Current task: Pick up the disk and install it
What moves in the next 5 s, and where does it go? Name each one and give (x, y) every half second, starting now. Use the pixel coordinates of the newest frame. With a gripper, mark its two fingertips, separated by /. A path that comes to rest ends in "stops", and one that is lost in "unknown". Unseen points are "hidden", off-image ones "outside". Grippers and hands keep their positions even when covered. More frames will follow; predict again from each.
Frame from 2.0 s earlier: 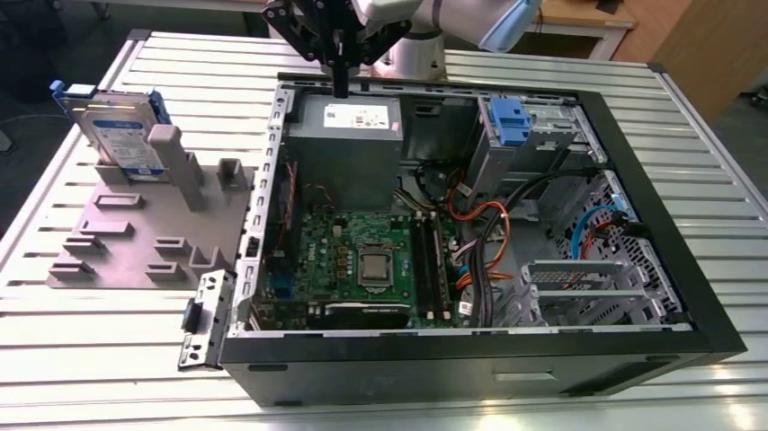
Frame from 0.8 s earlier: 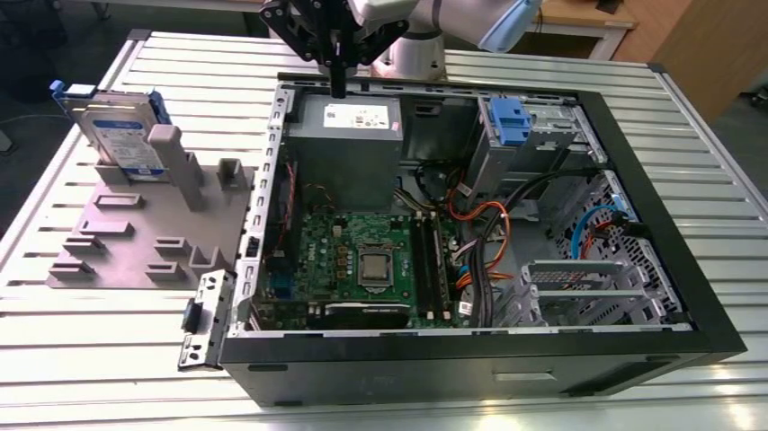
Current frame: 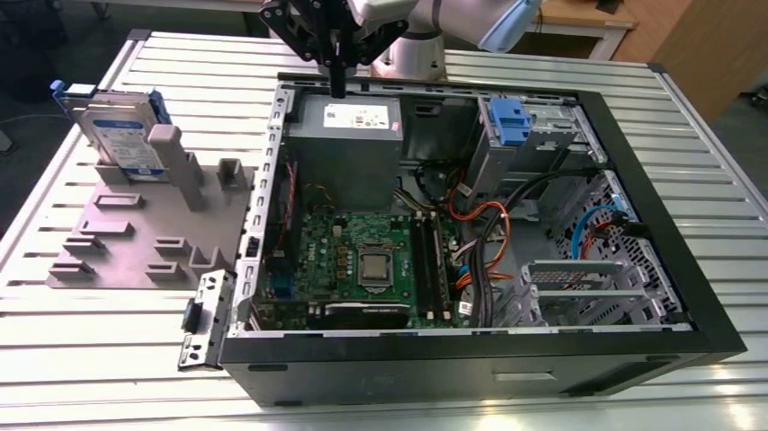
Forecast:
gripper: (341, 93)/(341, 93) (337, 93)/(337, 93) (335, 93)/(334, 93) (332, 93)/(332, 93) (332, 93)/(332, 93) (330, 93)/(329, 93) (326, 93)/(326, 93) (324, 93)/(323, 93) stops

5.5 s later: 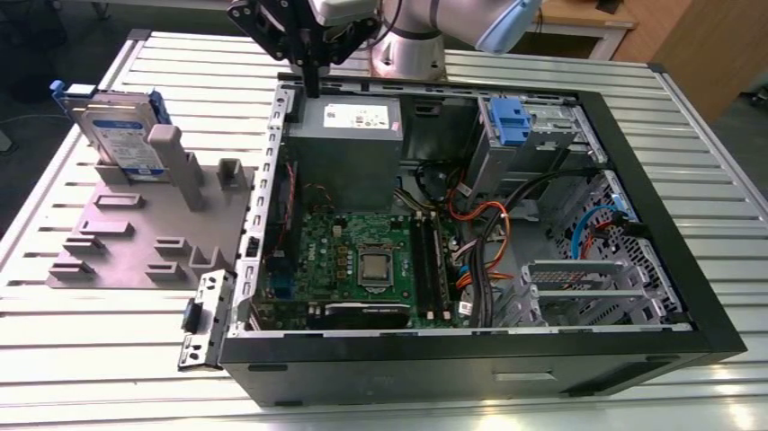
gripper: (317, 93)/(316, 93) (315, 93)/(315, 93) (314, 93)/(314, 93) (312, 93)/(311, 93) (310, 93)/(309, 93) (307, 93)/(307, 92) (305, 92)/(304, 92) (302, 92)/(302, 92) (300, 92)/(300, 92) stops

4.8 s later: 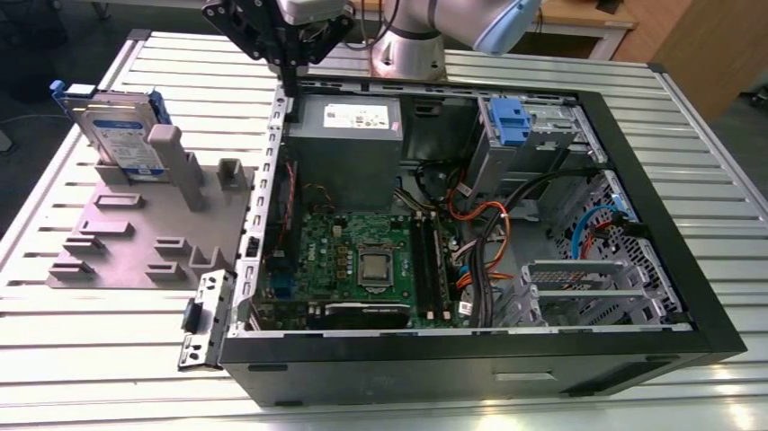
gripper: (297, 92)/(296, 92) (294, 92)/(294, 92) (292, 92)/(291, 92) (289, 92)/(288, 92) (287, 92)/(287, 92) (287, 90)/(286, 90) (286, 89)/(286, 89) (282, 88)/(281, 88) stops

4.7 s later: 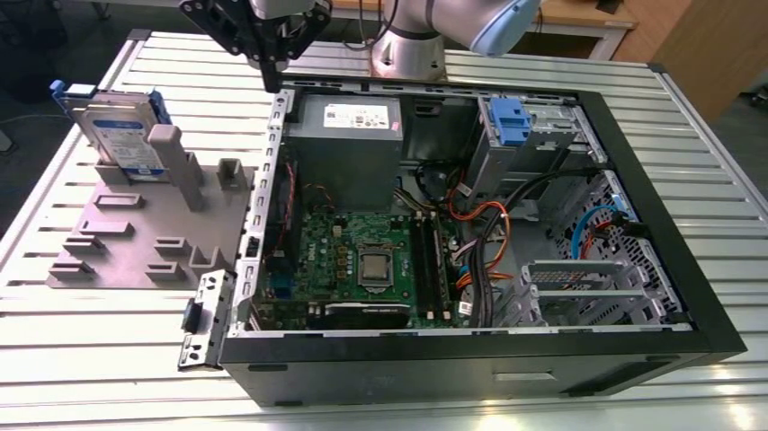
gripper: (278, 88)/(277, 88) (275, 88)/(274, 88) (270, 87)/(269, 87) (265, 87)/(264, 87) (260, 87)/(259, 87) (256, 87)/(256, 87) (255, 87)/(254, 87) stops

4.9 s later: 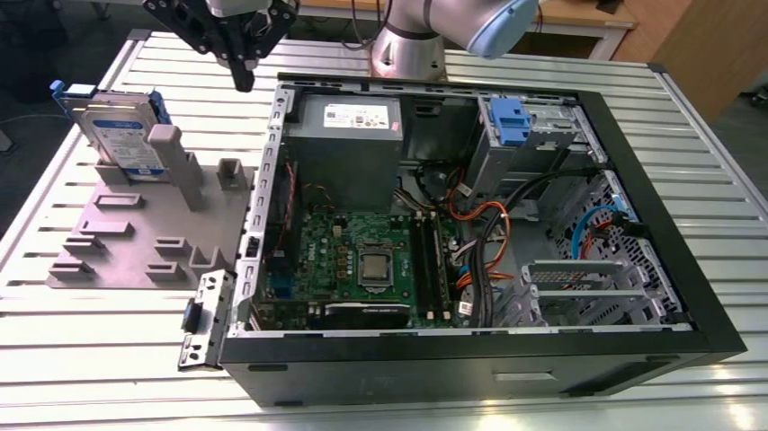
gripper: (250, 86)/(249, 86) (248, 86)/(247, 86) (246, 86)/(245, 86) (245, 86)/(244, 86) (243, 86)/(243, 86) (241, 86)/(241, 86) (240, 86)/(239, 86) (239, 86)/(238, 86) stops

